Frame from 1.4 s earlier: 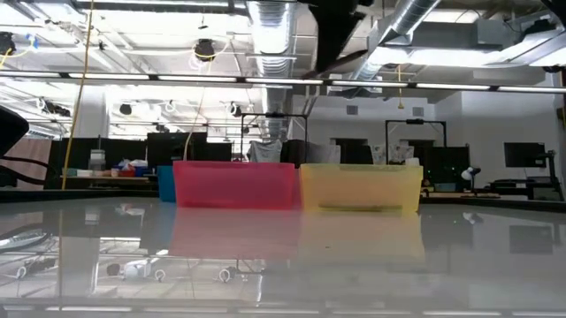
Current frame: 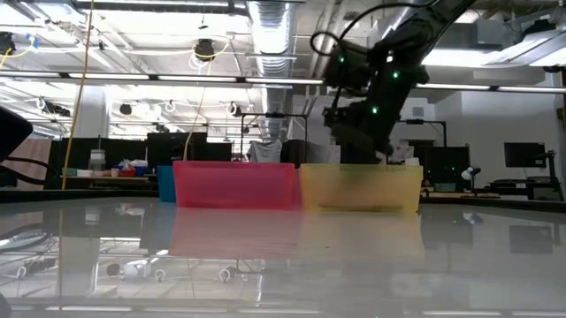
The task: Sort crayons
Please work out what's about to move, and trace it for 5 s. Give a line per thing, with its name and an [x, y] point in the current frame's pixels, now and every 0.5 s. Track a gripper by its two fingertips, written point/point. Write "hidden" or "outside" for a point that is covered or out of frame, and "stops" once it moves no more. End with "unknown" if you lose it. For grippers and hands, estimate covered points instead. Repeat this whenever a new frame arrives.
robot's right gripper: [343, 188]/[344, 188] [331, 172]/[336, 174] outside/[250, 14] outside outside outside outside outside outside outside outside

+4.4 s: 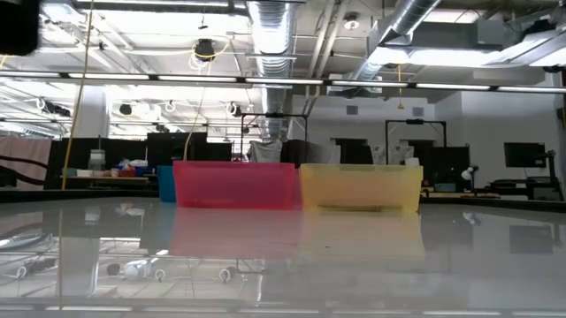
robot's right gripper: outside outside outside outside outside outside outside outside [420, 7]/[422, 13] outside outside

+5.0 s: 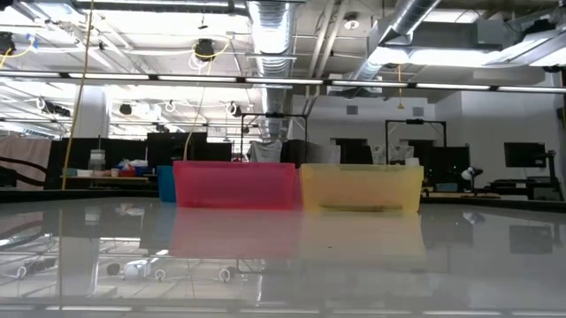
pink crayon: hidden hidden hidden hidden [210, 79] [238, 125] [256, 155] hidden hidden hidden hidden
robot's left gripper: outside outside outside outside [169, 41]/[163, 33] [154, 88]/[149, 82] [150, 94]/[144, 89] [150, 93]/[146, 86] [147, 94]/[139, 86] outside outside
robot's right gripper: outside outside outside outside outside [230, 111]/[231, 111] [248, 143]/[252, 143] [248, 133]/[254, 134] [252, 23]/[256, 30] outside outside

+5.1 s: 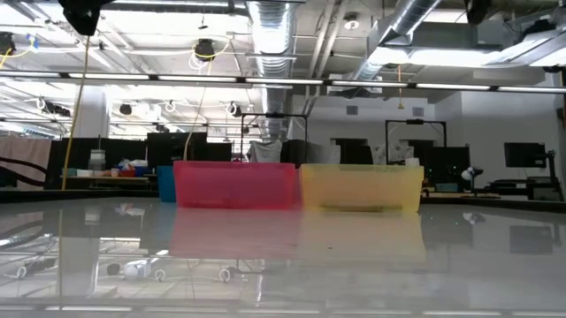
robot's left gripper: outside outside [117, 29]/[103, 10] [111, 59]/[95, 42] [96, 54]/[73, 35] [56, 37]/[15, 19] stops
robot's right gripper: outside outside [459, 32]/[455, 40] [452, 82]/[450, 89] [453, 90]/[450, 96] stops

